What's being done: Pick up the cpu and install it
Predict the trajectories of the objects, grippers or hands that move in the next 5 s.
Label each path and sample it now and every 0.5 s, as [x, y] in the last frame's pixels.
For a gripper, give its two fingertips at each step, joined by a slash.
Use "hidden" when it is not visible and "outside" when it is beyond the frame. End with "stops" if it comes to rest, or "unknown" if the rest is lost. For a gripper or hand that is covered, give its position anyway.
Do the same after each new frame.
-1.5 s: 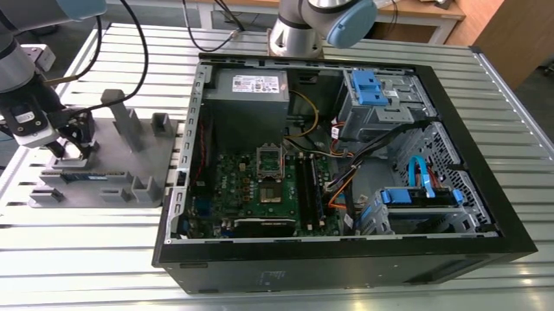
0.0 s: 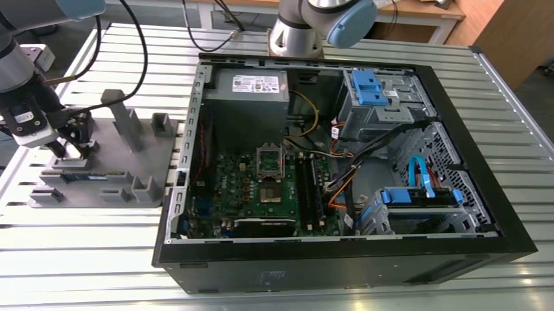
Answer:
silver square CPU: [72, 153] [71, 152] [70, 151] [68, 149] [66, 147] [63, 143] [60, 139] [57, 136] [57, 135] [55, 133] [52, 129]
gripper: [90, 157]/[68, 159] [89, 157]/[69, 159] [89, 157]/[68, 158] [87, 154]/[66, 156] [85, 152]/[64, 153] [82, 149]/[61, 150] [79, 144]/[57, 146] [76, 141]/[54, 142] [76, 140]/[53, 141] [75, 139]/[52, 140] [72, 135]/[49, 137]

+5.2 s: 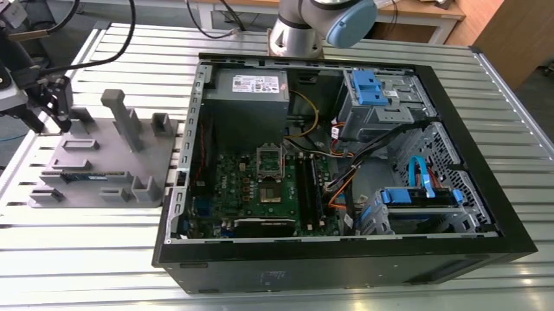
silver square CPU: [51, 128] [45, 122] [39, 115] [35, 110] [34, 109] [34, 108] [33, 107] [33, 107] stops
gripper: [70, 133]/[47, 135] [66, 127]/[42, 129] [60, 120]/[36, 122] [55, 115]/[30, 116] [55, 114]/[30, 116] [55, 114]/[30, 115] [54, 113]/[29, 115] [54, 113]/[29, 114] stops

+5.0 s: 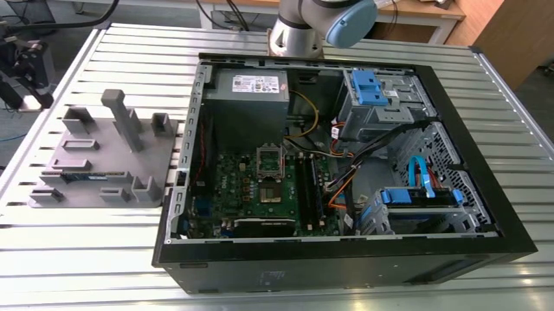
silver square CPU: [30, 104] [29, 102] [28, 102] [28, 101] [27, 100] [26, 100] [26, 99] [25, 99] stops
gripper: [52, 110]/[26, 111] [51, 108]/[25, 110] [50, 108]/[24, 109] [49, 107]/[23, 108] [49, 106]/[23, 108] [48, 105]/[22, 107] [48, 105]/[21, 106] [47, 104]/[21, 105] [47, 103]/[20, 105] [45, 102]/[19, 103] [44, 100]/[17, 101]

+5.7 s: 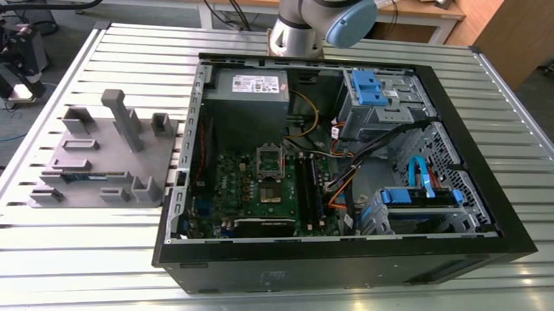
silver square CPU: [22, 93] [26, 93] [29, 93] [33, 93] [37, 93] [46, 94] [55, 94] [56, 94] [58, 93] [55, 89] [52, 84]
gripper: [43, 99]/[16, 100] [44, 99]/[17, 100] [47, 99]/[21, 100] [53, 99]/[26, 100] [59, 99]/[32, 101] [66, 99]/[40, 101] [74, 100]/[47, 101] [78, 100]/[52, 101] [78, 99]/[51, 100] [75, 95]/[48, 97] [72, 90]/[45, 92]

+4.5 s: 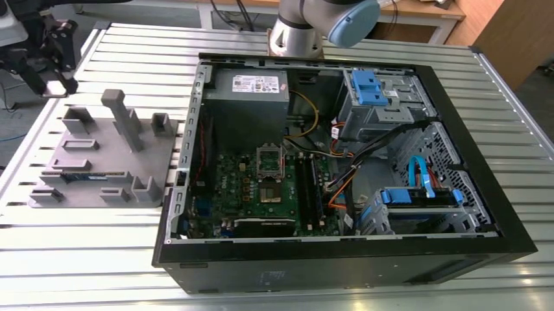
silver square CPU: [55, 89] [52, 84] [50, 81] [48, 79] [50, 79] [55, 79] [62, 80] [69, 80] [78, 81] [87, 81] [97, 81]
gripper: [75, 95]/[48, 97] [72, 90]/[45, 92] [69, 86]/[41, 87] [69, 86]/[41, 87] [70, 86]/[42, 87] [74, 86]/[47, 87] [80, 86]/[53, 87] [87, 86]/[60, 87] [96, 86]/[68, 87] [106, 86]/[78, 87] [116, 87]/[89, 88]

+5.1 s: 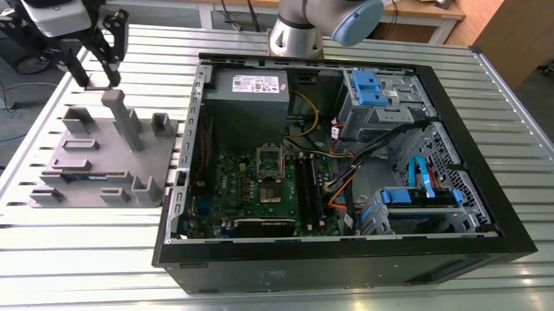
silver square CPU: [99, 81] [112, 82] [124, 82] [137, 83] [148, 83] [158, 84] [168, 84] [179, 84] [191, 84] [203, 85] [215, 85]
gripper: [118, 87]/[91, 88] [132, 87]/[105, 88] [142, 87]/[116, 88] [152, 87]/[125, 88] [161, 87]/[135, 89] [172, 88]/[146, 89] [183, 88]/[157, 89] [195, 88]/[169, 89] [206, 88]/[180, 89] [217, 89]/[191, 90] [228, 89]/[203, 90]

